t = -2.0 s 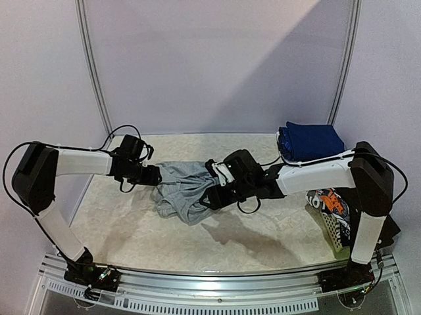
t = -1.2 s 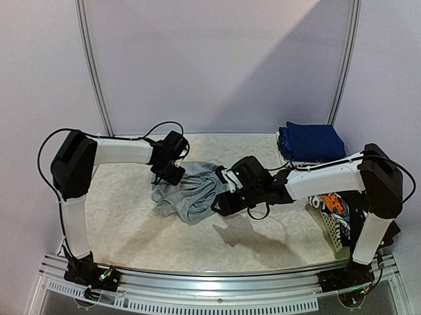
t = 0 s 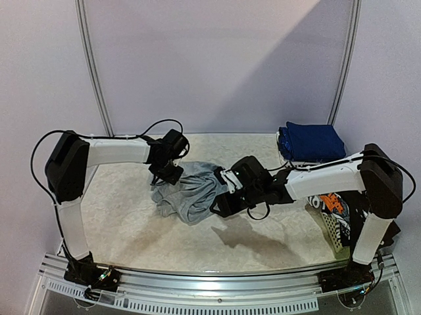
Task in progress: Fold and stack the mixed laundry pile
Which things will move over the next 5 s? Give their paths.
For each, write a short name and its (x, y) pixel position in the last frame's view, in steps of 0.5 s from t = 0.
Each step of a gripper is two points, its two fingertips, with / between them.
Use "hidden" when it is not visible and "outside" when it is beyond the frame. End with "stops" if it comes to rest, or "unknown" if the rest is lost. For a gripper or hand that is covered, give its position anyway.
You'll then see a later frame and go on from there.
grey sleeveless shirt: (187, 190) (186, 190) (184, 189) (188, 191) (208, 195) (194, 207) (194, 207) (194, 207) (194, 207) (194, 206) (188, 202)
robot's left gripper: (170, 177)/(170, 177) (149, 171)/(149, 171) (144, 172)/(144, 172) (139, 165)/(139, 165) (110, 153)/(110, 153) (108, 161)/(108, 161) (111, 162)/(111, 162) (112, 163)/(112, 163) (112, 163)/(112, 163) (111, 163)/(111, 163) (105, 155)/(105, 155)
robot's right gripper: (210, 210)/(222, 205) (184, 208)/(195, 204) (182, 217)/(189, 215) (201, 215)/(201, 215) (287, 183)/(287, 183) (290, 188)/(307, 186) (232, 216)/(245, 210) (216, 238)/(225, 230) (219, 235)/(228, 226) (228, 226)/(228, 226) (243, 203)/(243, 203)

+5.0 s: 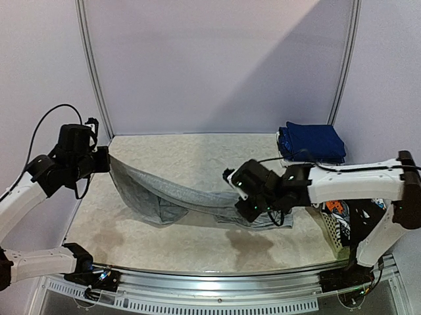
grey sleeveless shirt: (188, 201) (195, 173) (195, 142) (204, 186) (212, 189) stops
robot's left gripper: (105, 155)/(105, 155) (100, 113)/(100, 113) (54, 66)/(54, 66) (123, 93)/(123, 93) (150, 152)/(150, 152) (136, 142)/(155, 141) (145, 167)/(162, 168) (147, 202)/(160, 204) (144, 206)/(156, 208) (144, 206)/(155, 208) (142, 207)/(153, 209)
robot's right gripper: (243, 203)/(243, 203) (275, 122)/(275, 122) (329, 69)/(329, 69) (278, 89)/(278, 89) (246, 151)/(246, 151) (239, 135)/(249, 134) (236, 145)/(244, 143) (241, 158)/(248, 155) (243, 156)/(249, 153) (245, 157)/(246, 156) (248, 148)/(250, 147)

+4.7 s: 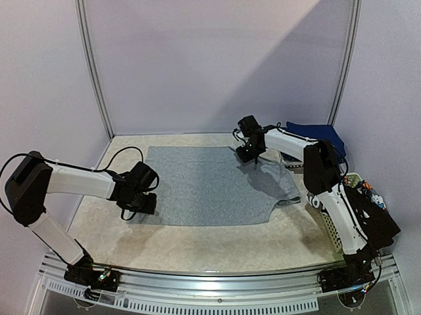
robot's left gripper: (144, 206)/(154, 208) (141, 207)/(151, 209) (127, 207)/(140, 207) (117, 220)/(126, 219) (121, 224)/(129, 222) (125, 222)/(130, 221) (130, 219)/(130, 219) (129, 221)/(129, 221) (128, 221)/(128, 221) (128, 221)/(128, 221) (123, 217)/(123, 217)
robot's right gripper: (245, 156)/(247, 155) (251, 143)/(253, 142) (248, 139)/(262, 132) (254, 136)/(273, 133) (253, 174)/(272, 169) (258, 193)/(277, 188) (265, 216)/(280, 214) (261, 225)/(270, 225) (261, 219)/(267, 219) (265, 219)/(266, 219) (270, 227)/(270, 227)

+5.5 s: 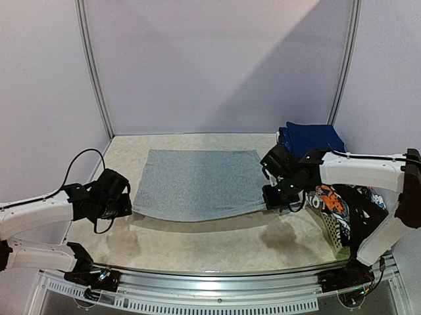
robot's left gripper: (125, 206)/(125, 206) (129, 194)/(129, 194) (133, 190)/(133, 190) (134, 186)/(134, 186) (125, 183)/(141, 181) (134, 189)/(141, 189) (143, 197)/(149, 197) (148, 193)/(153, 194) (136, 186)/(150, 185) (141, 191)/(151, 191) (144, 197)/(153, 197)
robot's right gripper: (269, 205)/(269, 205) (269, 193)/(269, 193) (269, 191)/(269, 191) (268, 192)/(268, 192) (263, 175)/(272, 174) (244, 189)/(250, 188) (242, 194)/(245, 193) (242, 190)/(246, 189) (245, 181)/(250, 180) (255, 187)/(260, 186) (259, 199)/(263, 199)

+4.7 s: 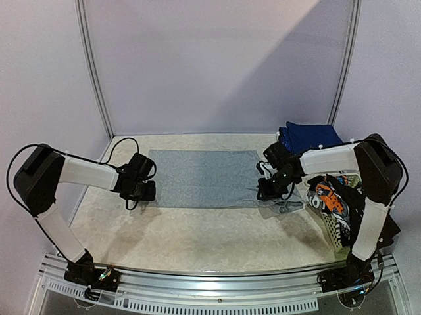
grey sleeveless shirt: (216, 180) (216, 187) (218, 194) (219, 201) stops
robot's left gripper: (143, 194)/(153, 194) (143, 200)/(152, 200) (133, 219)/(143, 218) (119, 183)/(134, 181) (133, 171)/(145, 169) (138, 169)/(148, 167) (142, 167)/(150, 166) (145, 167)/(148, 166) (150, 167)/(150, 167) (148, 161)/(148, 161) (142, 166)/(142, 166)
robot's right gripper: (258, 197)/(262, 197) (261, 203)/(265, 202) (265, 221)/(271, 220) (254, 167)/(266, 167) (256, 163)/(266, 164) (255, 166)/(260, 166) (257, 167)/(258, 167) (257, 167)/(257, 167) (257, 167)/(257, 168) (261, 165)/(261, 165) (261, 168)/(262, 168)

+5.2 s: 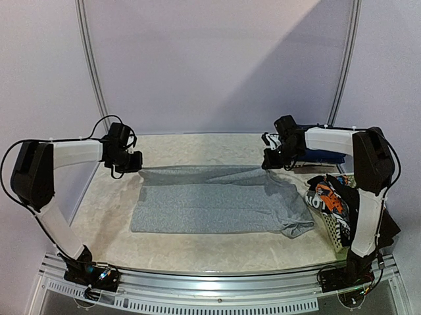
grey sleeveless shirt: (220, 200) (221, 203) (222, 206) (222, 209) (222, 209) (222, 209) (222, 208) (222, 201) (219, 198) (223, 207) (220, 210)
robot's left gripper: (140, 167)/(140, 167) (136, 171)/(136, 171) (139, 184)/(139, 184) (138, 192)/(138, 192) (137, 191)/(137, 191) (122, 181)/(130, 180) (154, 182)/(159, 182) (151, 194)/(154, 194) (163, 209)/(167, 209) (174, 238)/(179, 239) (179, 198)/(188, 201)
robot's right gripper: (263, 167)/(263, 167) (261, 166)/(262, 166) (266, 178)/(267, 178) (266, 193)/(268, 192) (265, 195)/(269, 193) (262, 194)/(269, 193) (258, 190)/(263, 190) (249, 174)/(254, 174) (231, 164)/(235, 165) (228, 165)/(233, 166) (236, 157)/(246, 157)

